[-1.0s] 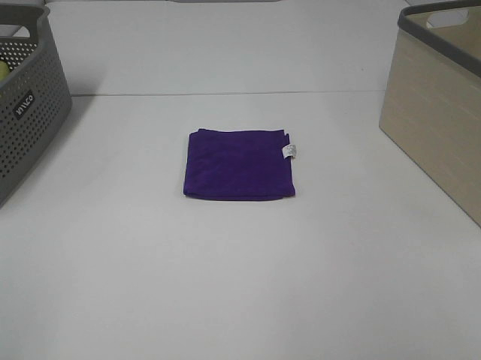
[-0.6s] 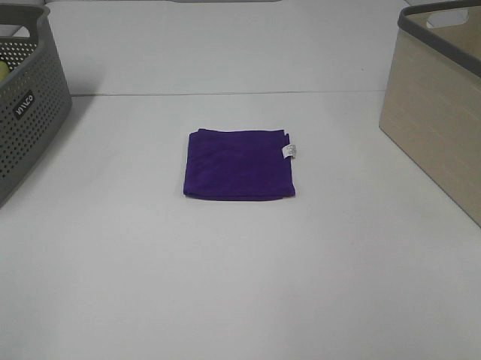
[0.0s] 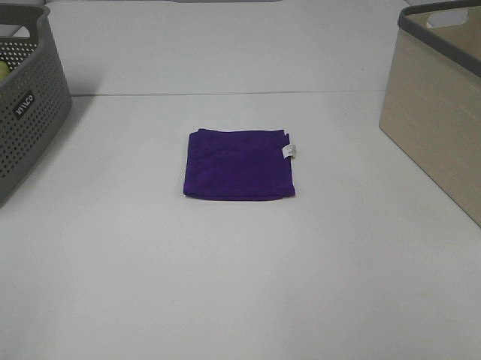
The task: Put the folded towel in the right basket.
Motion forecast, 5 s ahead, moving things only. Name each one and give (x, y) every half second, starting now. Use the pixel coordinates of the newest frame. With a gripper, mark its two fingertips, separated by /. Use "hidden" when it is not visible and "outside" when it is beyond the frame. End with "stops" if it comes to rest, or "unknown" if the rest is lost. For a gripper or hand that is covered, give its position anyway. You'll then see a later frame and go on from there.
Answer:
black robot gripper: outside outside outside outside outside outside (452, 100)/(479, 114) (397, 112)/(433, 127) (305, 132)/(354, 148) (251, 145)/(306, 160) (243, 148)/(294, 163)

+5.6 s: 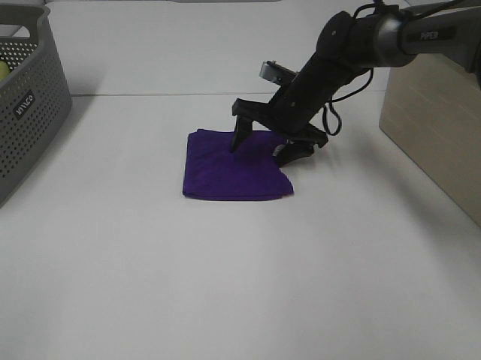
folded purple towel: (236, 165) (201, 166) (233, 132) (331, 16) hidden hidden hidden hidden hidden hidden hidden
black robot gripper: (232, 151)/(279, 166) (218, 166)/(224, 165) (215, 126)/(221, 124) outside outside outside outside outside outside outside outside

